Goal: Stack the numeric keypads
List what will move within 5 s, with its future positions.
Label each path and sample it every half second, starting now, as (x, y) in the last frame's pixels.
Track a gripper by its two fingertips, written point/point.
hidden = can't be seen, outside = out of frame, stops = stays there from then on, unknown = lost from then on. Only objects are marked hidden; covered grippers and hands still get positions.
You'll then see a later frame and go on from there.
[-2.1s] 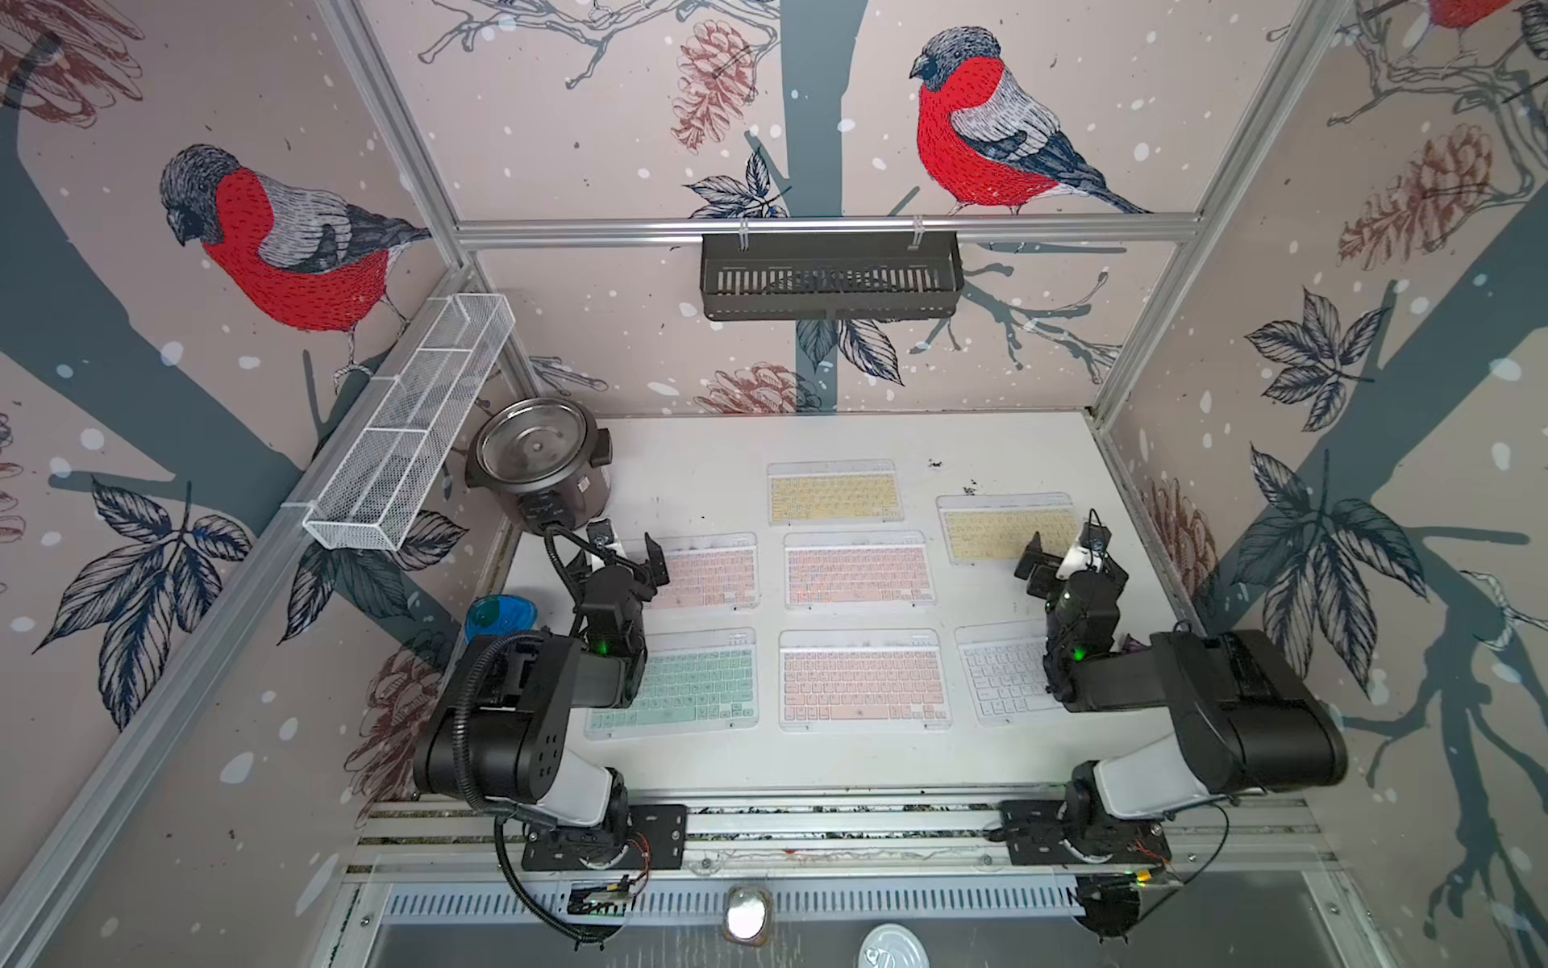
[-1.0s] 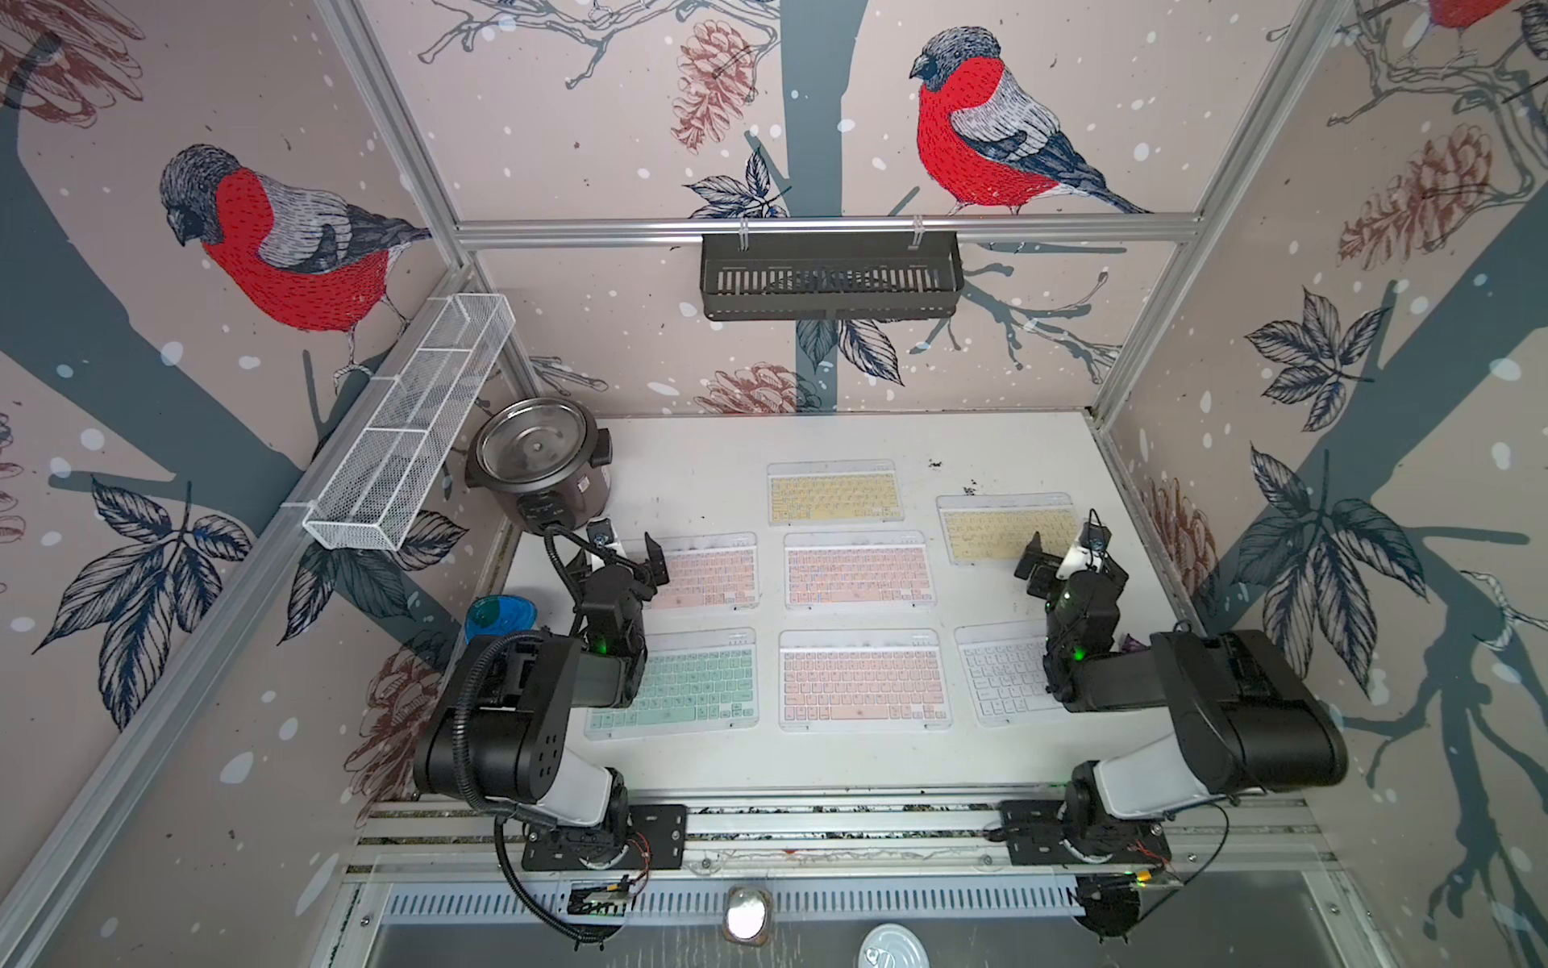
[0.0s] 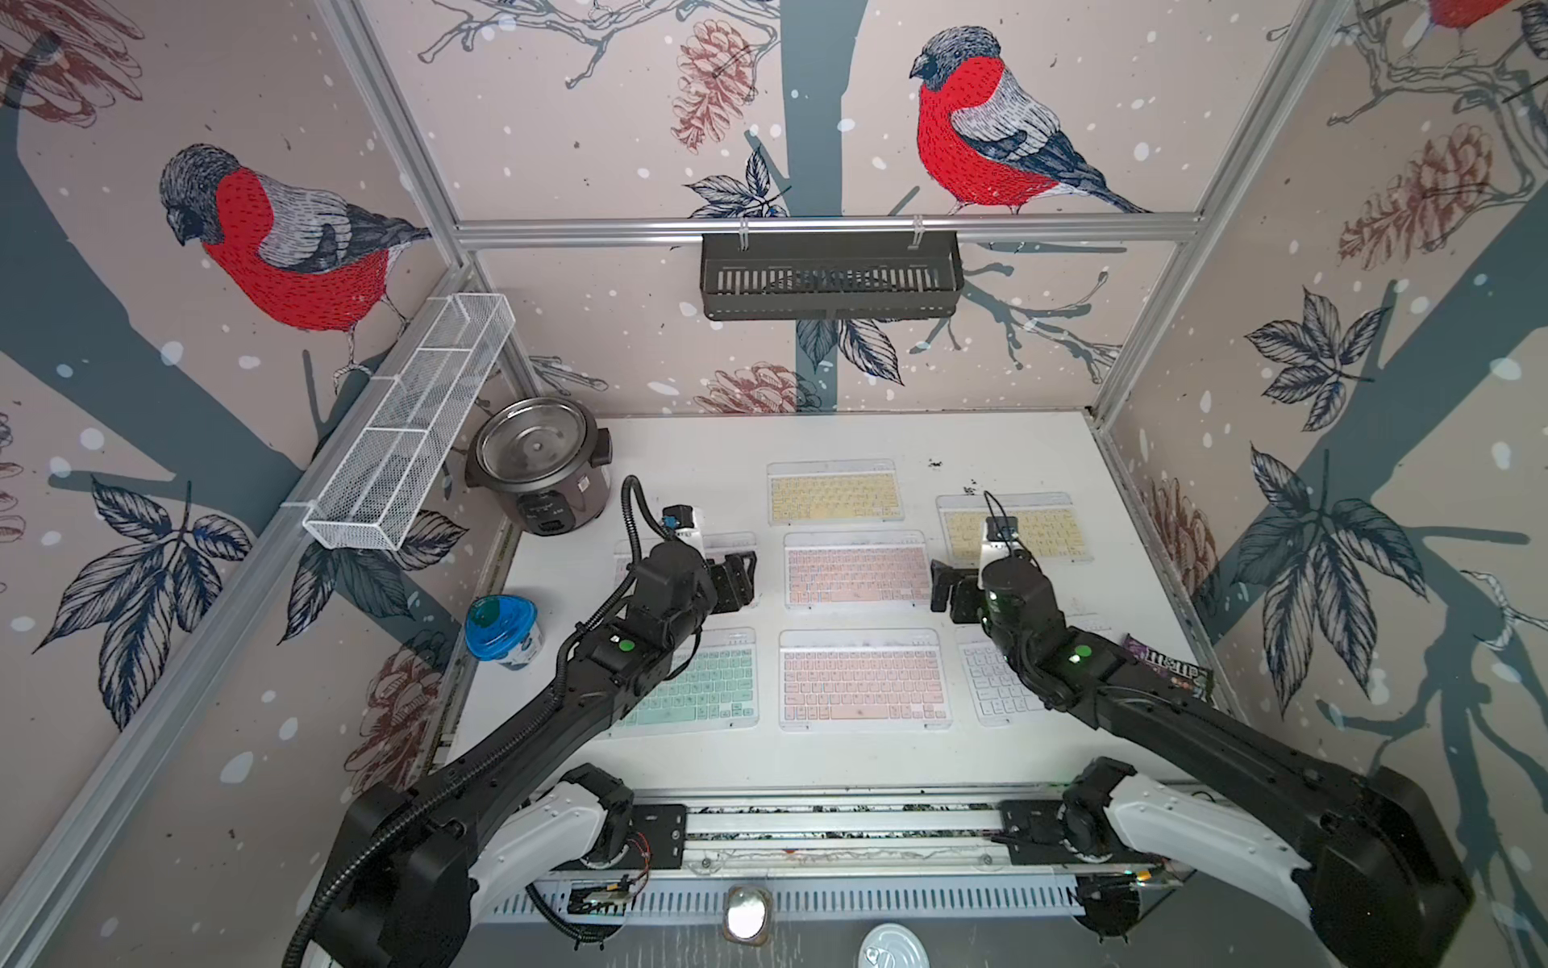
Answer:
robot's left gripper: (714, 560)/(751, 554) (746, 622)/(782, 622) (761, 658)/(797, 661) (774, 668)/(810, 673) (776, 678)/(811, 683) stops
robot's right gripper: (937, 562)/(999, 562) (900, 635)/(957, 631) (901, 659)/(957, 657) (901, 672)/(957, 672) (894, 675)/(949, 676) (891, 677)/(946, 679) (890, 676)/(945, 680) (896, 654)/(945, 665) (898, 652)/(943, 662) (883, 650)/(916, 655) (897, 643)/(930, 651)

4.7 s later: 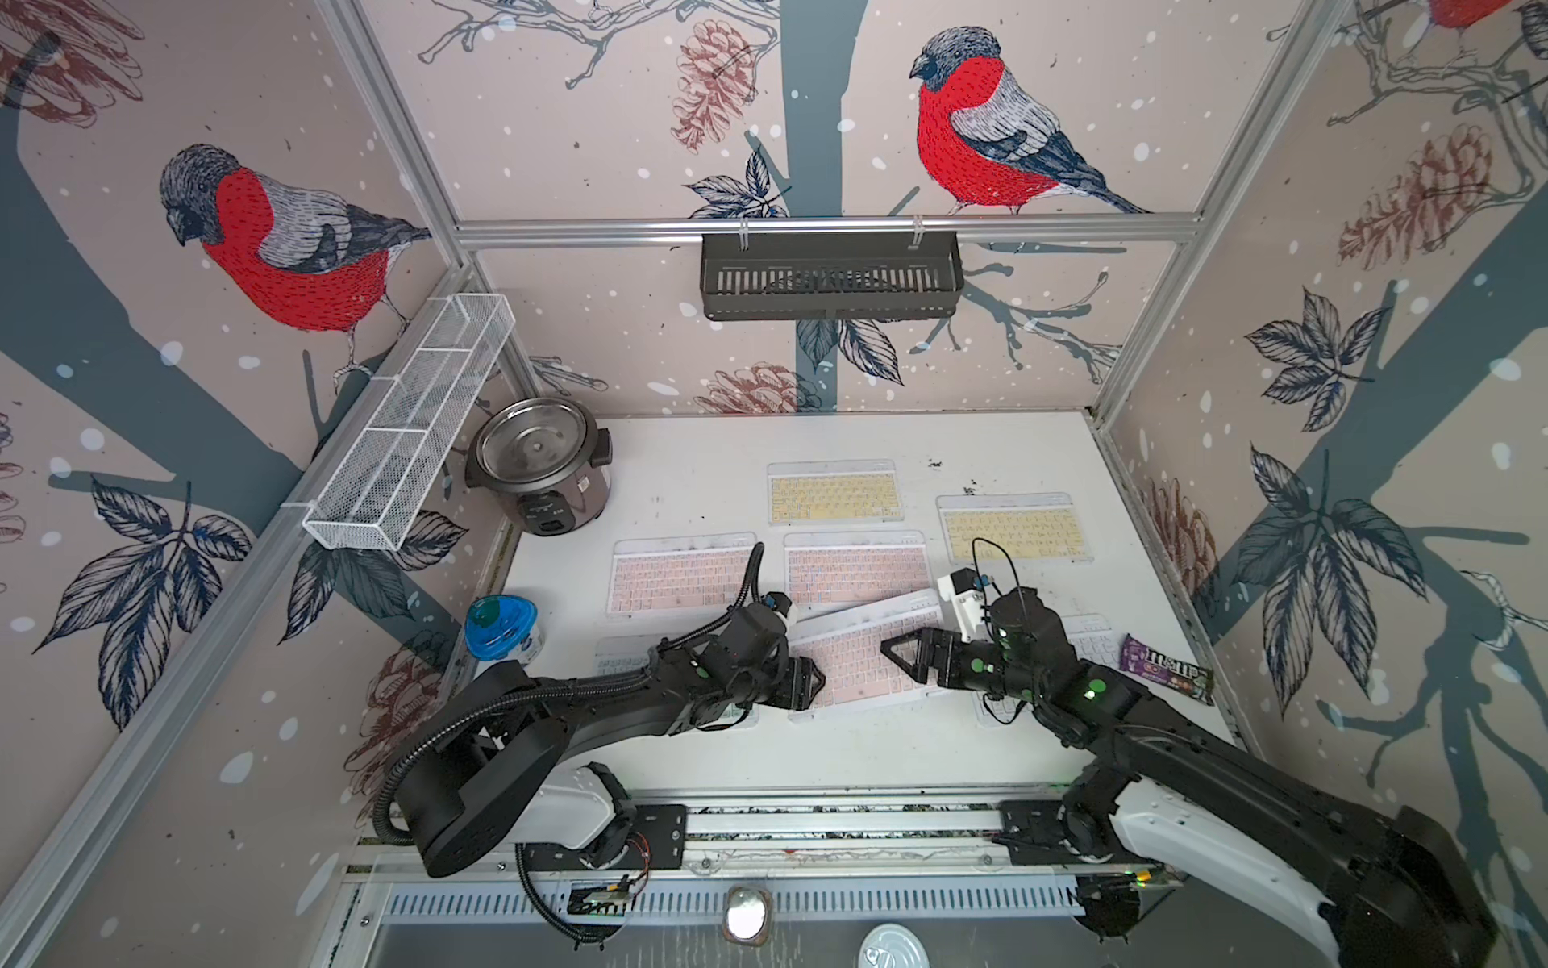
pink keyboard: (863, 653) (863, 654) (862, 655) (861, 655) (865, 647) (879, 621) (883, 583) (872, 547) (861, 511) (850, 489) (839, 477)
robot's left gripper: (789, 677)/(822, 682) (786, 678)/(820, 683) (783, 677)/(817, 681) (781, 677)/(815, 680) (775, 669)/(810, 671) (766, 639)/(803, 640) (735, 620)/(775, 617) (733, 579)/(773, 573) (718, 562)/(758, 554) stops
robot's right gripper: (883, 646)/(916, 651) (900, 644)/(932, 651) (907, 648)/(929, 653) (916, 653)/(924, 654) (919, 643)/(921, 644) (933, 615)/(934, 615) (940, 576)/(941, 576) (936, 509)/(937, 510) (914, 493)/(915, 493) (898, 481)/(899, 482) (887, 467)/(887, 468)

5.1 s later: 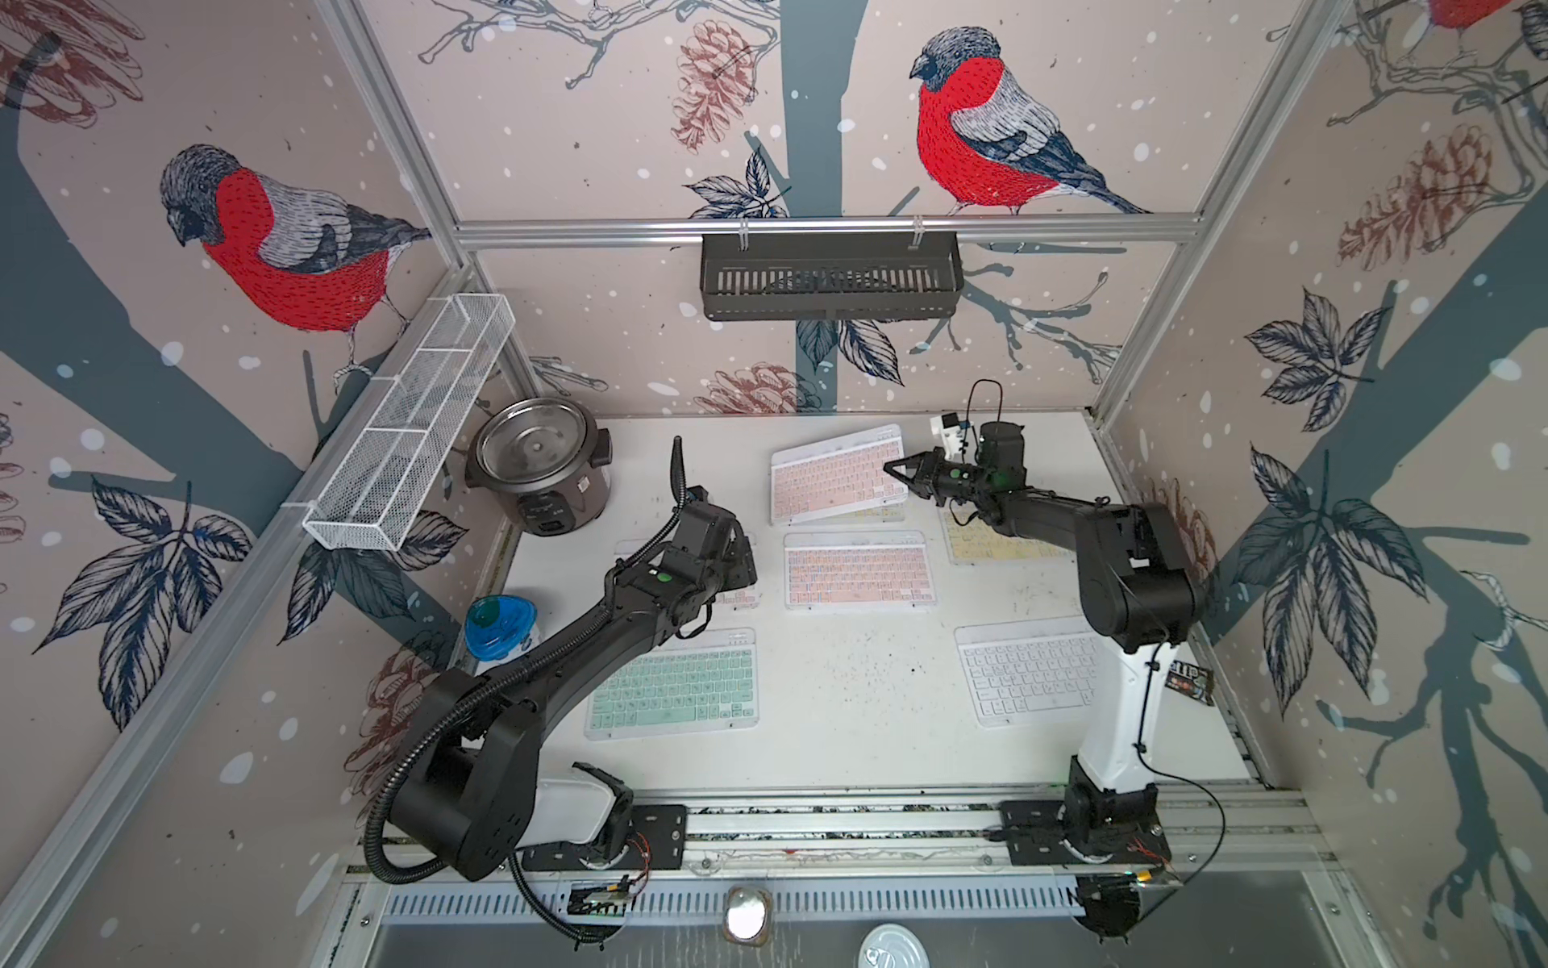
robot's left gripper: (709, 560)/(747, 551) (709, 561)/(747, 552) (709, 562)/(746, 554) (712, 558)/(749, 550) (715, 559)/(751, 552) (715, 560)/(751, 552) (715, 560)/(751, 552) (715, 560)/(751, 552) (716, 561)/(752, 553) (720, 556)/(756, 548) (747, 565)/(783, 562)
robot's right gripper: (885, 466)/(886, 467) (882, 470)/(884, 472) (880, 470)/(883, 474) (881, 467)/(889, 477) (882, 468)/(893, 479) (882, 472)/(895, 484) (884, 474)/(898, 486) (885, 474)/(899, 487) (887, 472)/(902, 485) (902, 460)/(920, 472) (926, 518)/(952, 525)

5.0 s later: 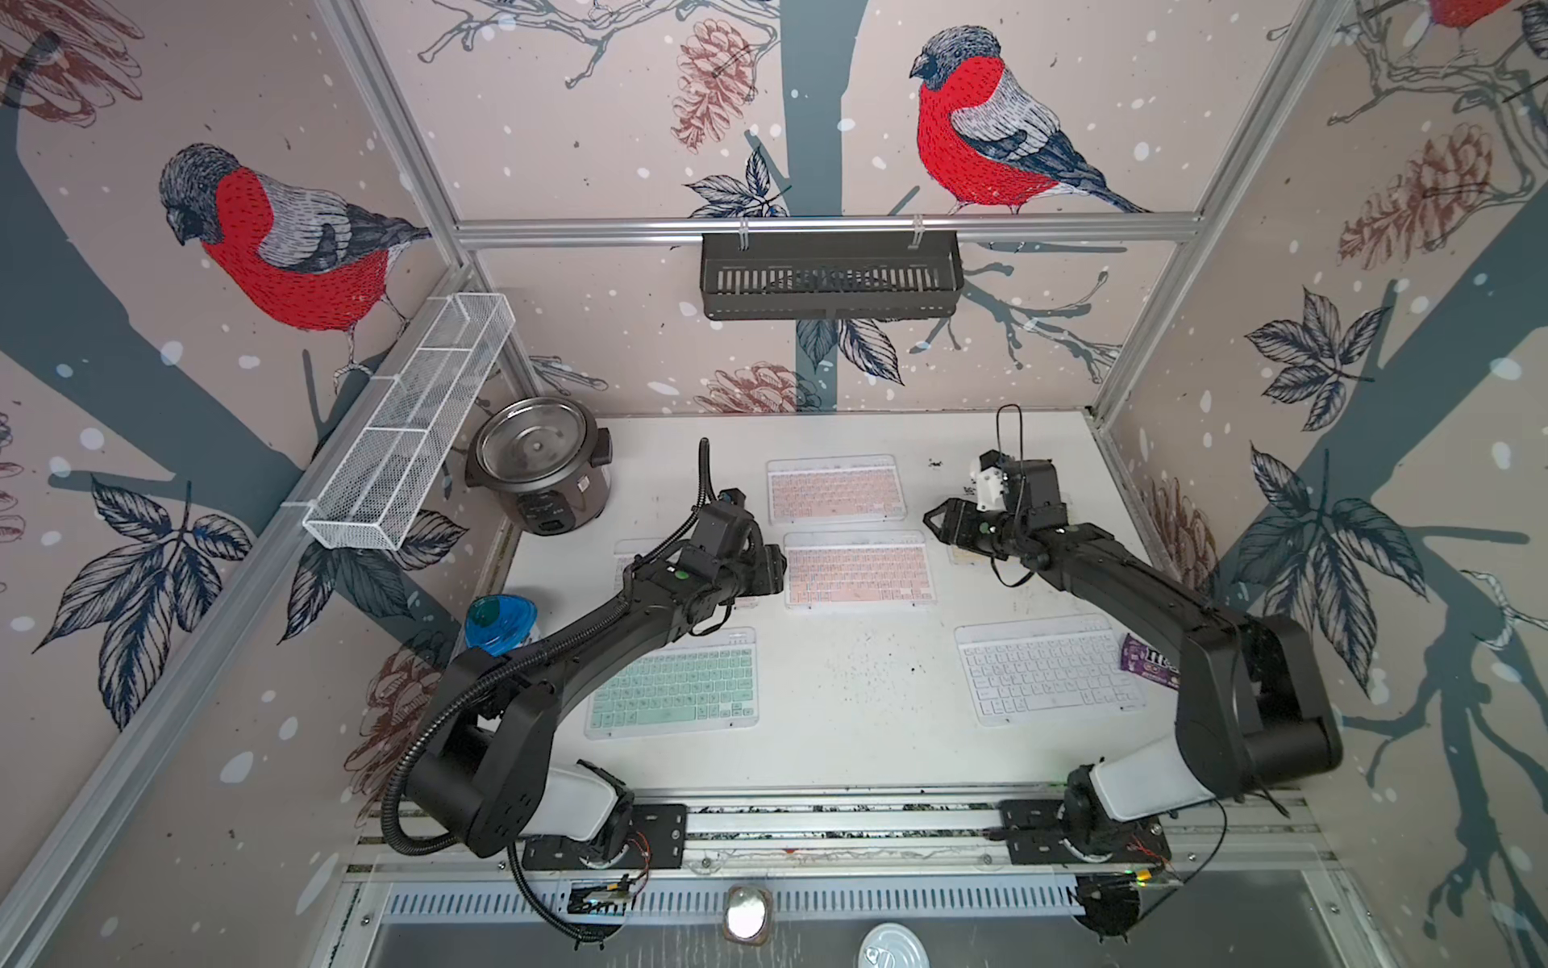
robot's left gripper: (747, 565)/(782, 562) (762, 576)/(796, 573) (771, 582)/(803, 578) stops
robot's right gripper: (926, 518)/(952, 525) (938, 565)/(970, 574) (915, 570)/(948, 577) (902, 566)/(934, 571) (895, 566)/(927, 571) (892, 570)/(921, 578) (889, 565)/(916, 575) (891, 565)/(916, 575) (889, 566)/(911, 576) (891, 591)/(915, 604) (895, 582)/(924, 595)

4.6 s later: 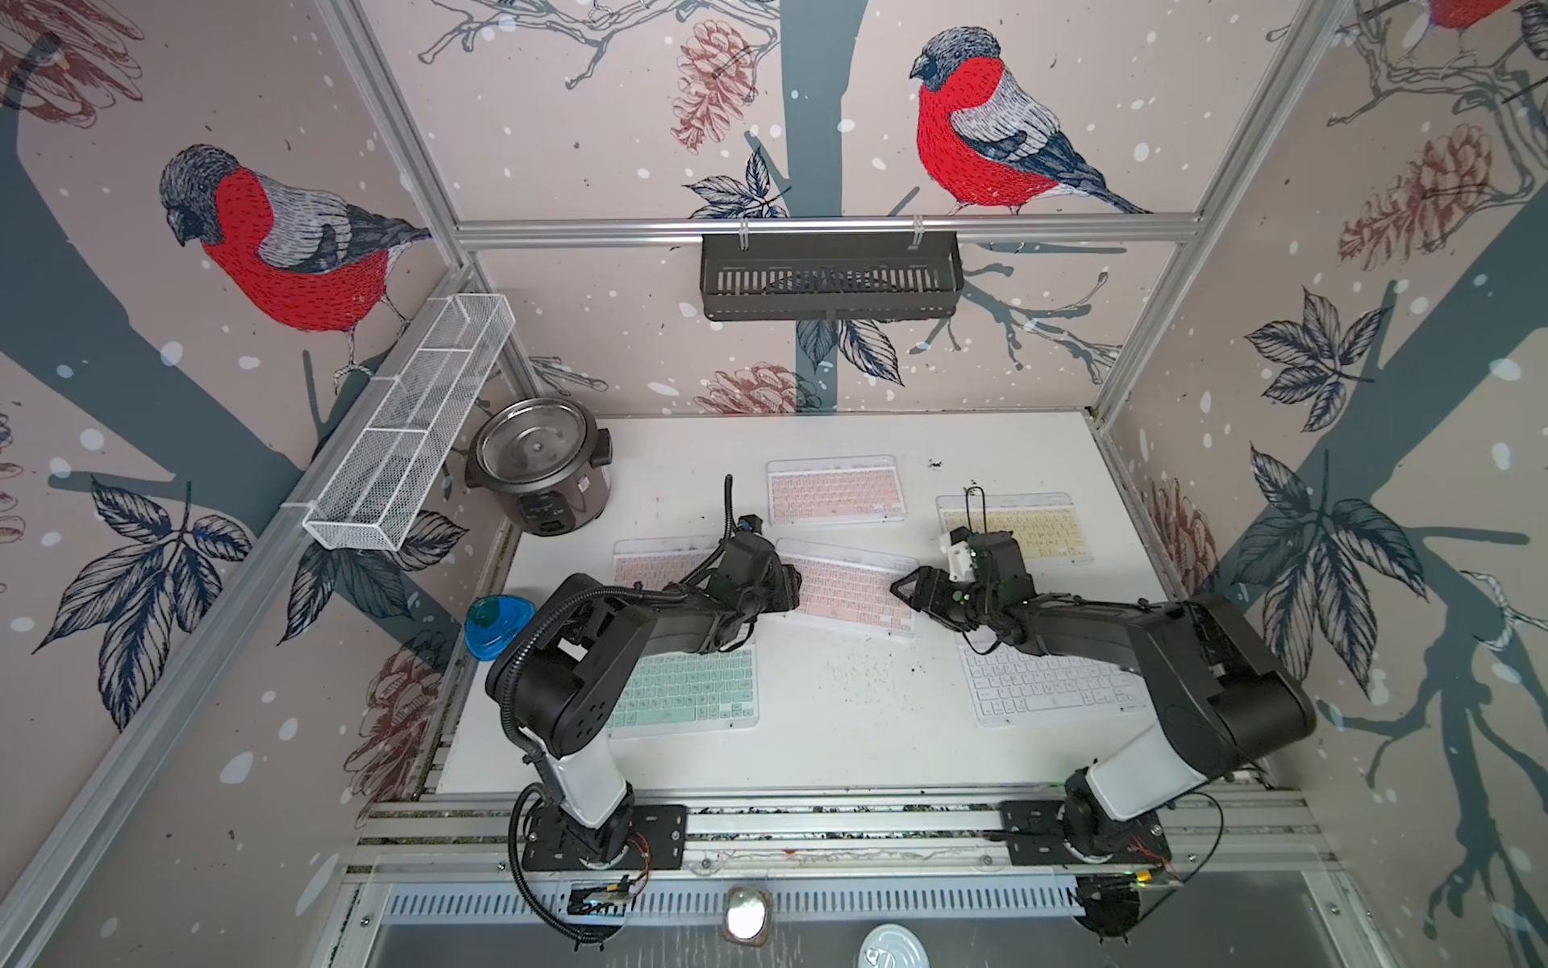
pink keyboard: (851, 590) (853, 589) (855, 588) (863, 561) (866, 561) (868, 566) (868, 566) (869, 566) (874, 566) (885, 564) (889, 529)
robot's left gripper: (771, 586)/(801, 583) (778, 589)/(808, 585) (782, 591)/(810, 589) (789, 594)/(816, 592) (799, 604)/(824, 602) (799, 603)/(825, 601) (799, 603)/(824, 601) (798, 603)/(824, 601) (797, 603)/(822, 600) (787, 597)/(815, 593) (774, 579)/(804, 575)
robot's right gripper: (891, 589)/(915, 602) (897, 583)/(926, 596) (893, 581)/(925, 590) (884, 554)/(901, 565) (892, 554)/(909, 562) (906, 560)/(923, 566) (913, 562)/(926, 566) (918, 567)/(927, 569) (922, 572)/(924, 573) (938, 564)/(940, 564) (948, 541)/(949, 542)

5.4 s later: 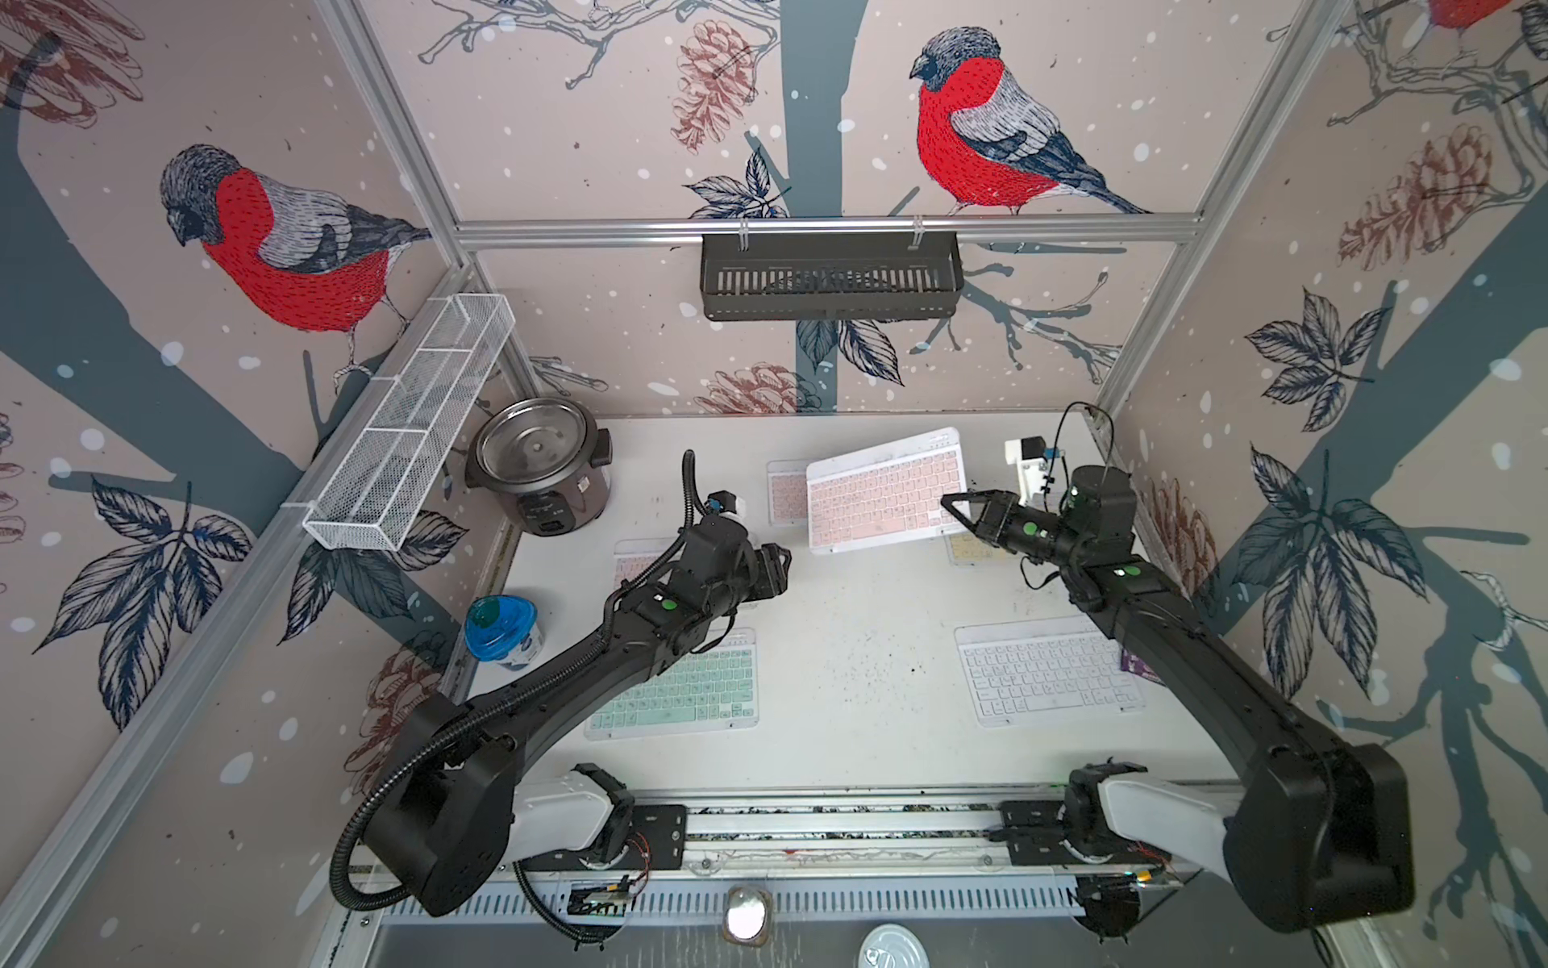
pink keyboard: (888, 491) (864, 481) (841, 470) (836, 470) (835, 472) (835, 476) (832, 479) (824, 487) stops
robot's left gripper: (755, 560)/(787, 554) (721, 554)/(754, 544) (714, 561)/(747, 551) (704, 562)/(737, 551) (706, 562)/(739, 552) (706, 564)/(739, 554) (707, 565)/(740, 555) (707, 566)/(740, 556) (717, 551)/(749, 541) (730, 517)/(760, 507) (746, 502)/(774, 494)
robot's right gripper: (945, 499)/(946, 500) (914, 469)/(915, 470) (887, 464)/(888, 465) (877, 465)/(878, 466) (880, 466)/(882, 468) (884, 470)/(886, 472) (885, 471)/(888, 476) (890, 478)/(894, 483) (891, 483)/(895, 488) (895, 486)/(906, 497) (902, 499)/(916, 509)

